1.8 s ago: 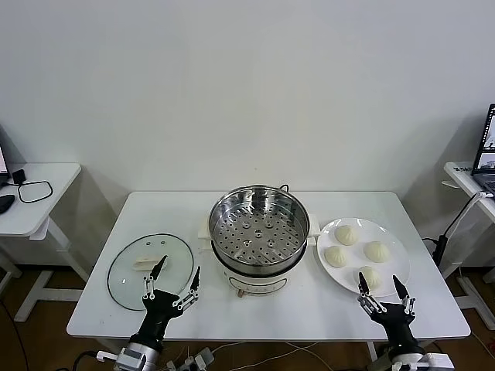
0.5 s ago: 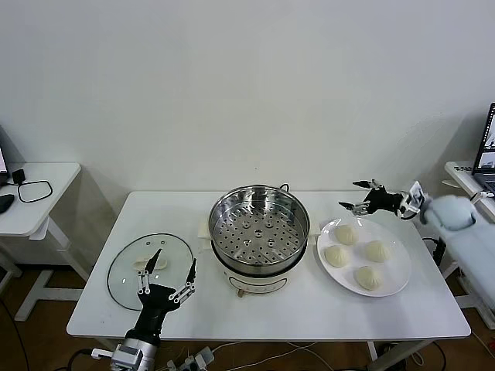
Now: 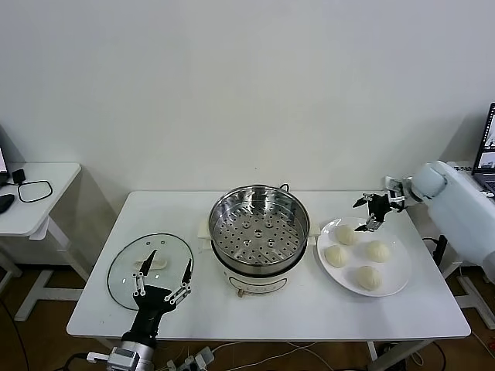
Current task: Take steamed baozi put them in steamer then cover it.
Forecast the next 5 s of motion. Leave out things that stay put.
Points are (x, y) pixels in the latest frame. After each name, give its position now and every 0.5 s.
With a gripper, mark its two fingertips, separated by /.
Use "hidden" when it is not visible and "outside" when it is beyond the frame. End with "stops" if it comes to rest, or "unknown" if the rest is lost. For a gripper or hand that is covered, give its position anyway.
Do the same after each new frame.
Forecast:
white baozi: (346, 235) (343, 235) (335, 217) (327, 199) (314, 187) (285, 198) (255, 209) stops
robot's left gripper: (154, 250)/(190, 259) (154, 253)/(190, 261) (153, 253)/(189, 261) (150, 253)/(187, 260) (150, 253)/(187, 260) (148, 252)/(185, 259) (144, 251)/(182, 258) stops
robot's right gripper: (357, 211)/(360, 235) (351, 221)/(356, 243) (347, 224)/(352, 243) (341, 205)/(347, 222) (289, 168)/(306, 182) (255, 195)/(276, 200) (247, 210)/(268, 212) (245, 206)/(272, 211) (298, 180)/(320, 200) (342, 219)/(355, 243) (340, 236)/(349, 261)

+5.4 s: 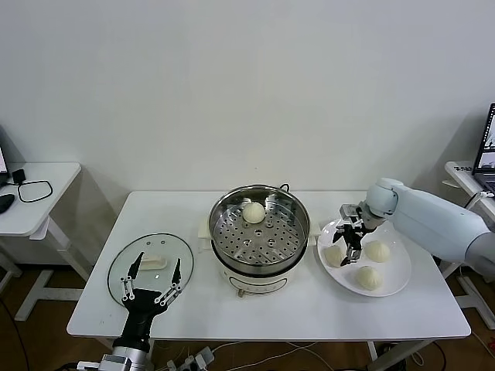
white baozi: (336, 256) (333, 237) (330, 213) (278, 214) (239, 221) (229, 232) stops
white baozi: (368, 277) (368, 277) (368, 277) (368, 277) (368, 277) (368, 277) (368, 277) (368, 277) (368, 277) (368, 277) (361, 266)
robot's left gripper: (141, 252)/(179, 258) (139, 252)/(177, 257) (143, 248)/(182, 254) (144, 247)/(183, 253) (145, 247)/(183, 253) (143, 247)/(181, 253) (146, 247)/(184, 253) (150, 247)/(188, 254) (147, 249)/(185, 256) (143, 252)/(182, 257) (140, 251)/(179, 256)
robot's right gripper: (337, 243)/(344, 266) (339, 244)/(345, 263) (324, 197)/(332, 215) (265, 196)/(274, 214) (232, 215)/(240, 234) (227, 221)/(237, 244) (259, 201)/(271, 226) (346, 219)/(363, 244) (370, 250)/(384, 276) (367, 263)/(379, 287) (363, 259)/(372, 279)

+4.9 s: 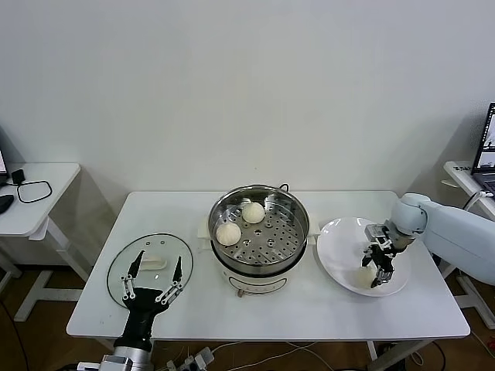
white baozi: (367, 277) (333, 224) (282, 218) (265, 234) (258, 254) stops
white baozi: (377, 251) (377, 251) (377, 251) (377, 251) (377, 251) (377, 251) (377, 251) (377, 251) (377, 251) (376, 250) (369, 228)
robot's right gripper: (365, 265)/(374, 285) (329, 208)/(343, 227) (266, 208)/(288, 217) (254, 246)/(278, 246) (245, 253)/(275, 250) (282, 204)/(310, 219) (366, 209)/(380, 234) (391, 238)/(398, 263) (384, 240)/(388, 264) (377, 241)/(380, 261) (376, 222)/(380, 240)

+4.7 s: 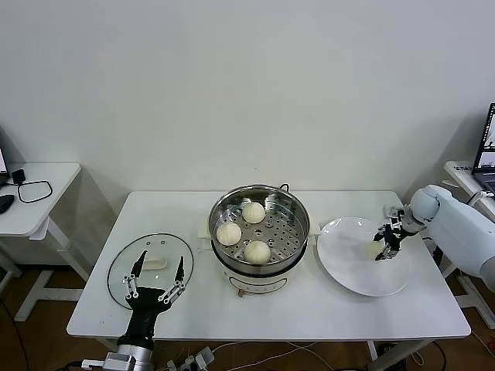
white baozi: (376, 250) (364, 213) (311, 209) (275, 223) (274, 227) (278, 230) stops
robot's left gripper: (144, 251)/(182, 256) (147, 250)/(185, 255) (146, 248)/(184, 254) (142, 248)/(181, 253) (140, 248)/(179, 253) (140, 248)/(179, 253) (134, 242)/(173, 248) (131, 240)/(161, 254) (138, 252)/(151, 269) (143, 251)/(150, 268) (147, 244)/(153, 261)
robot's right gripper: (379, 240)/(381, 259) (363, 203)/(368, 221) (304, 194)/(313, 212) (274, 215)/(284, 233) (271, 220)/(282, 237) (275, 215)/(290, 238) (259, 180)/(268, 208) (304, 120)/(281, 144) (378, 164)/(346, 170) (399, 202)/(367, 203) (403, 217)/(371, 216)

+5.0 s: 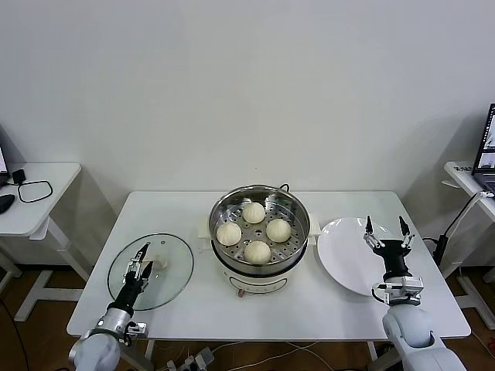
glass lid with white handle: (150, 271) (150, 271) (145, 261) (136, 243) (157, 220) (212, 215) (247, 220) (261, 222) (261, 224) stops
robot's left gripper: (147, 244)/(153, 261) (149, 239)/(154, 254) (149, 245)/(151, 250) (139, 237)/(140, 239) (136, 183)/(138, 186) (205, 185)/(206, 188) (249, 188)/(249, 191) (265, 191)/(265, 194) (267, 194)/(267, 197) (264, 196)/(264, 199) (263, 197)/(263, 201)

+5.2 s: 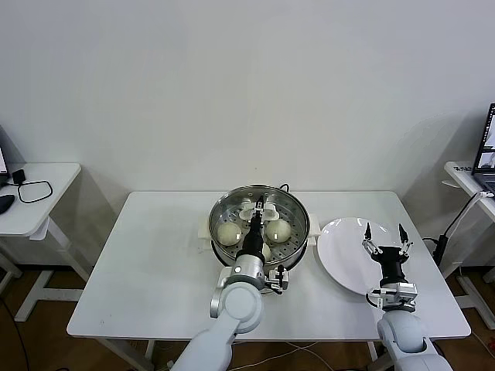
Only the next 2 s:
robot's left gripper: (262, 196)/(262, 204) (255, 197)/(259, 219) (201, 179)/(226, 200) (162, 207)/(194, 217) (163, 235)/(194, 243)
robot's right gripper: (402, 225)/(370, 223) (401, 224)/(369, 222) (390, 229)/(359, 228) (387, 241)/(357, 239) (394, 261)/(363, 258)

